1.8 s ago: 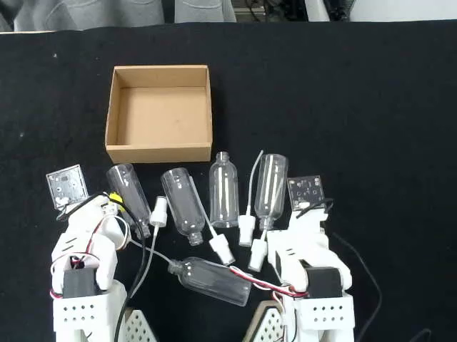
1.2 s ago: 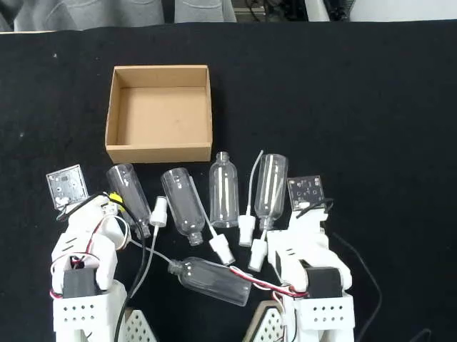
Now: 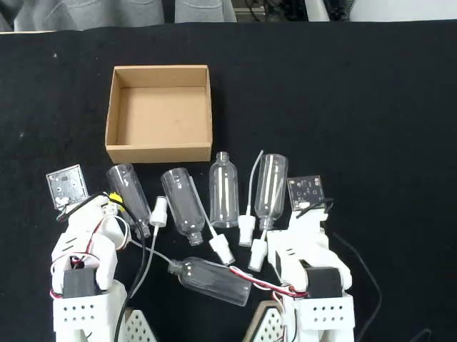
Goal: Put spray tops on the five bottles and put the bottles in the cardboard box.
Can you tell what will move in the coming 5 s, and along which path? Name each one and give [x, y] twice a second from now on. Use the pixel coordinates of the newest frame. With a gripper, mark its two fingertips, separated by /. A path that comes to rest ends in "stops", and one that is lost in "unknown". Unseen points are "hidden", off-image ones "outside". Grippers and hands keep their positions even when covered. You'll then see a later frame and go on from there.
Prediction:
right gripper: [296, 235]/[302, 234] [296, 235]/[302, 234] [296, 235]/[302, 234] [296, 235]/[302, 234] [296, 235]/[302, 234] [296, 235]/[302, 234] [296, 233]/[303, 233] [297, 231]/[303, 230] [297, 228]/[304, 227] [297, 208]/[307, 204] [290, 180]/[318, 170]

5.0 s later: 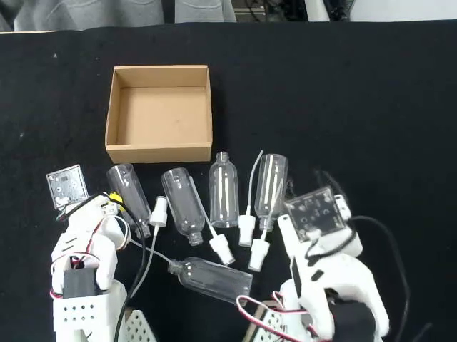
clear plastic bottle: [271, 190] [271, 190] [271, 190] [271, 190] [271, 190] [271, 190] [271, 190] [269, 192] [264, 192] [269, 185] [288, 174]
right gripper: [290, 180]/[318, 170] [293, 161]/[323, 156] [292, 154]/[322, 150] [286, 150]/[316, 148] [273, 155]/[304, 153] [263, 165]/[295, 164] [260, 173]/[290, 172] [257, 176]/[285, 176] [252, 175]/[278, 175] [258, 167]/[284, 170] [285, 153]/[308, 166]

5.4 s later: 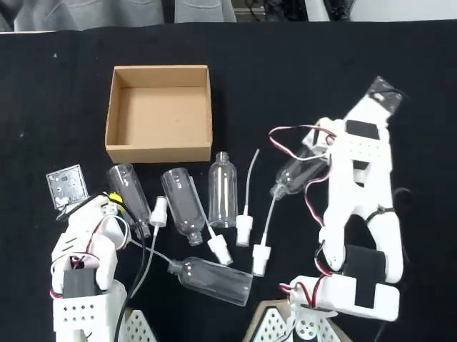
clear plastic bottle: [303, 169] [323, 170] [344, 168] [344, 163] [343, 165] [342, 168] [333, 177] [331, 180] stops
right gripper: [308, 148]/[326, 168] [330, 150]/[345, 172] [356, 150]/[364, 175] [358, 148]/[362, 175] [360, 152]/[359, 179] [360, 155]/[358, 183] [351, 164]/[349, 194] [361, 158]/[358, 189] [371, 147]/[370, 179] [365, 140]/[374, 169] [345, 138]/[368, 161]

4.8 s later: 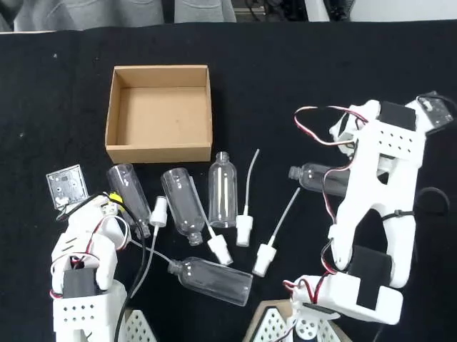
right gripper: [353, 138]/[373, 163] [334, 138]/[361, 157] [327, 141]/[358, 151] [327, 142]/[361, 146] [321, 148]/[355, 144] [315, 157]/[344, 140] [316, 161]/[341, 136] [322, 170]/[345, 140] [325, 182]/[346, 149] [324, 192]/[344, 160] [322, 198]/[342, 168]

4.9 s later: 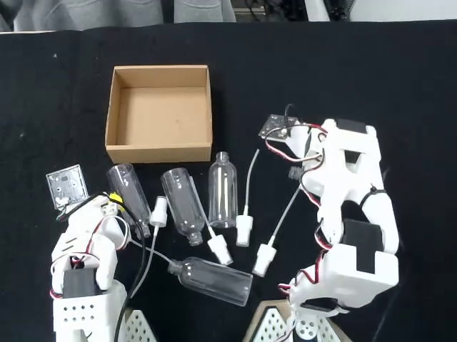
clear plastic bottle: [331, 180] [330, 184] [328, 190] [327, 196] [329, 201] [325, 203] [313, 203] [301, 198] [294, 191] stops
right gripper: [322, 197]/[342, 167] [322, 198]/[340, 172] [321, 201]/[338, 178] [319, 206]/[339, 186] [319, 209]/[341, 192] [314, 211]/[338, 195] [301, 209]/[326, 195] [288, 203]/[313, 190] [281, 197]/[306, 183] stops

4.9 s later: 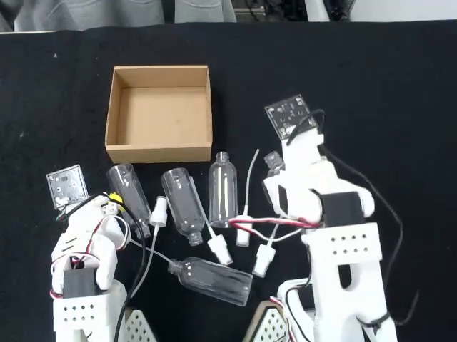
clear plastic bottle: [295, 190] [292, 188] [290, 186] [288, 184] [285, 182] [282, 181] [282, 179] stops
left gripper: [102, 229]/[108, 227] [102, 229]/[108, 227] [102, 229]/[108, 227] [102, 229]/[108, 227] [102, 229]/[108, 227] [104, 226]/[110, 226] [113, 225]/[119, 226] [124, 224]/[131, 227] [134, 223]/[142, 226] [144, 222]/[152, 225] [145, 222]/[158, 226]
right gripper: [281, 196]/[308, 184] [278, 194]/[306, 182] [276, 192]/[304, 181] [274, 189]/[302, 179] [271, 187]/[299, 178] [268, 185]/[297, 177] [268, 183]/[297, 175] stops

